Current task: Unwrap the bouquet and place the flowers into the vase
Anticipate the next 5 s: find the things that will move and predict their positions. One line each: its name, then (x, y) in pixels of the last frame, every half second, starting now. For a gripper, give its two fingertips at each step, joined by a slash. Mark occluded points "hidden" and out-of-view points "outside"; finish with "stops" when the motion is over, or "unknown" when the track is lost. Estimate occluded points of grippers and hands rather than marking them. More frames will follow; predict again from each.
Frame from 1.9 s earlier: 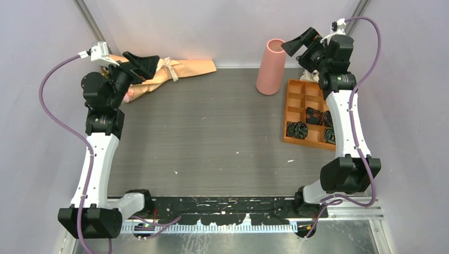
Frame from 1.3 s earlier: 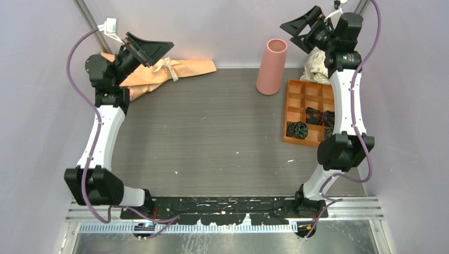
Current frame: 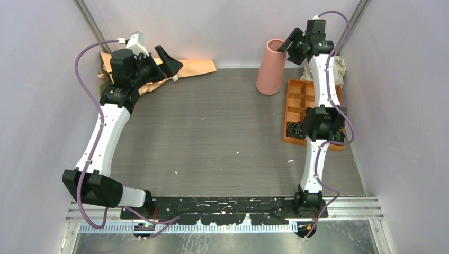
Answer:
pink vase: (272, 67) (272, 67) (272, 67) (272, 67) (272, 67) (272, 67) (272, 67) (267, 69) (260, 76) (254, 91) (257, 99)
robot's left gripper: (164, 69)/(182, 63) (167, 72)/(184, 67) (195, 76)/(211, 72) (222, 73)/(234, 69) (236, 84)/(247, 78) (240, 88)/(251, 83) (245, 86)/(247, 86) (247, 88)/(249, 86) (245, 87)/(247, 86) (246, 97)/(247, 96) (251, 109)/(251, 109)
robot's right gripper: (278, 50)/(288, 58) (277, 50)/(288, 58) (276, 43)/(291, 55) (312, 40)/(312, 40) (291, 66)/(291, 66) (285, 65)/(285, 65) (275, 65)/(275, 65) (269, 75)/(270, 75) (263, 82)/(263, 82) (255, 92)/(255, 92) (257, 104)/(257, 104)

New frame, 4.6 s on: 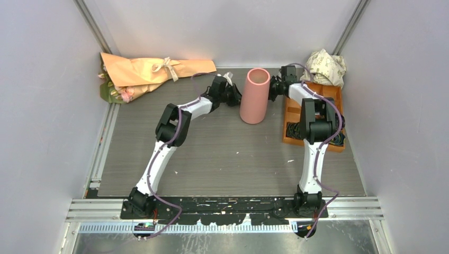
pink vase: (255, 96) (258, 100) (260, 104) stops
robot's left gripper: (247, 102)/(248, 102) (249, 110)/(251, 109) (210, 96)/(220, 93) (165, 93)/(174, 83) (152, 91)/(161, 80) (138, 78)/(140, 75) (146, 95)/(146, 94) (137, 84)/(143, 76) (142, 89)/(149, 80) stops
robot's right gripper: (255, 96)/(255, 96) (258, 104)/(259, 104) (281, 72)/(291, 85) (289, 56)/(299, 71) stops

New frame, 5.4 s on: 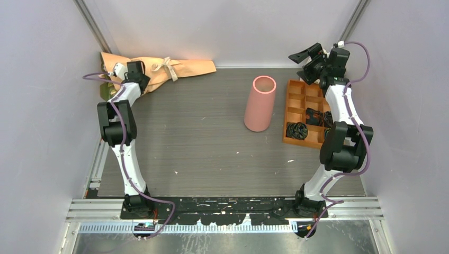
bouquet wrapped in orange paper: (149, 75) (149, 74) (148, 81) (143, 92) (137, 102) (137, 101) (142, 100) (154, 102) (190, 108) stops
cream ribbon: (166, 67) (165, 67) (166, 80) (163, 97) (159, 114) (159, 114) (162, 110) (173, 112) (205, 122) (202, 132) (202, 132)
robot's left gripper: (140, 88)/(144, 80) (140, 84)/(140, 83) (142, 101)/(142, 100) (126, 100)/(126, 100) (130, 113)/(133, 108) (129, 103)/(136, 88) (150, 103)/(161, 92) (170, 109)/(171, 108) (206, 115)/(206, 115) (197, 114)/(207, 113) (167, 95)/(186, 92)
robot's right gripper: (291, 57)/(298, 72) (292, 58)/(300, 73) (292, 58)/(299, 73) (298, 48)/(305, 63) (289, 31)/(298, 43) (253, 44)/(264, 51) (251, 51)/(263, 56) (251, 52)/(263, 58) (256, 53)/(268, 57) (230, 83)/(245, 82) (216, 123)/(227, 121)

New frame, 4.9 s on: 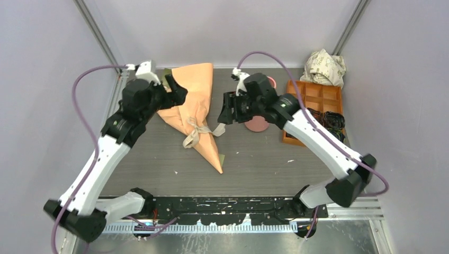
cream ribbon: (202, 132) (202, 132) (203, 132) (203, 133) (203, 133) (203, 133) (203, 134) (204, 134) (208, 132) (214, 129) (217, 129)
robot's left gripper: (169, 93)/(187, 90) (169, 106)/(188, 103) (169, 111)/(188, 108) (176, 116)/(193, 111) (180, 120)/(198, 115) (187, 117)/(203, 112) (186, 117)/(203, 111) (185, 118)/(201, 112) (187, 121)/(202, 115) (189, 120)/(203, 114) (189, 117)/(203, 111)
robot's right gripper: (218, 121)/(230, 118) (206, 131)/(216, 128) (201, 126)/(210, 123) (206, 130)/(209, 129) (204, 131)/(211, 130) (207, 132)/(214, 131) (204, 133)/(214, 131) (207, 134)/(208, 134) (208, 129)/(209, 129) (210, 116)/(211, 116) (220, 93)/(221, 93)

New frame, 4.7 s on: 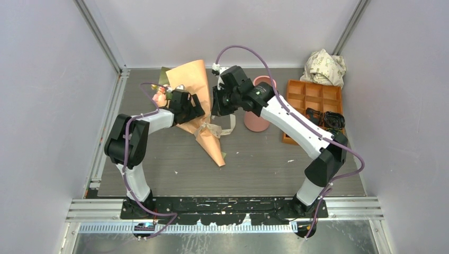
robot's left gripper: (189, 119)/(203, 112) (189, 117)/(203, 111) (181, 116)/(196, 110) (175, 120)/(191, 114) (177, 120)/(193, 114) (183, 126)/(197, 120) (183, 126)/(197, 120) (184, 126)/(198, 120) (180, 121)/(195, 114) stops
robot's right gripper: (213, 113)/(213, 113) (231, 84)/(237, 82) (221, 125)/(232, 122) (208, 132)/(219, 129) (208, 127)/(210, 127) (207, 112)/(209, 112) (203, 103)/(206, 103) (198, 94)/(208, 92) (216, 117)/(230, 114) (212, 124)/(226, 122) (210, 126)/(223, 126)

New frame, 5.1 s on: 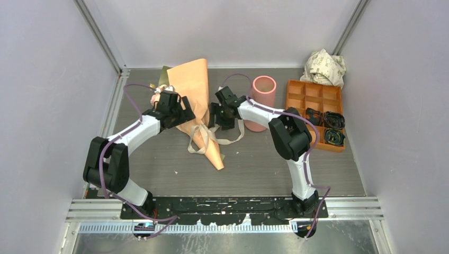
bouquet wrapped in orange paper: (191, 107) (191, 107) (191, 107) (192, 104) (193, 102) (194, 99) stops
cream ribbon: (213, 136) (213, 135) (213, 134) (219, 126) (225, 117) (231, 109) (237, 108) (244, 112) (234, 128) (236, 133) (238, 137)
robot's left gripper: (179, 122)/(194, 116) (179, 122)/(194, 116) (180, 121)/(195, 115) (188, 120)/(202, 115) (189, 119)/(203, 113) (190, 119)/(204, 114) (190, 119)/(203, 114) (190, 119)/(204, 113) (198, 122)/(211, 119) (204, 120)/(215, 119) (206, 118)/(218, 122)
robot's right gripper: (209, 127)/(222, 129) (214, 128)/(215, 128) (222, 115)/(222, 115) (229, 90)/(230, 90) (238, 84)/(238, 84) (256, 72)/(256, 72) (269, 70)/(269, 70) (284, 67)/(284, 67) (262, 71)/(280, 73) (253, 79)/(271, 81) (248, 83)/(267, 84)

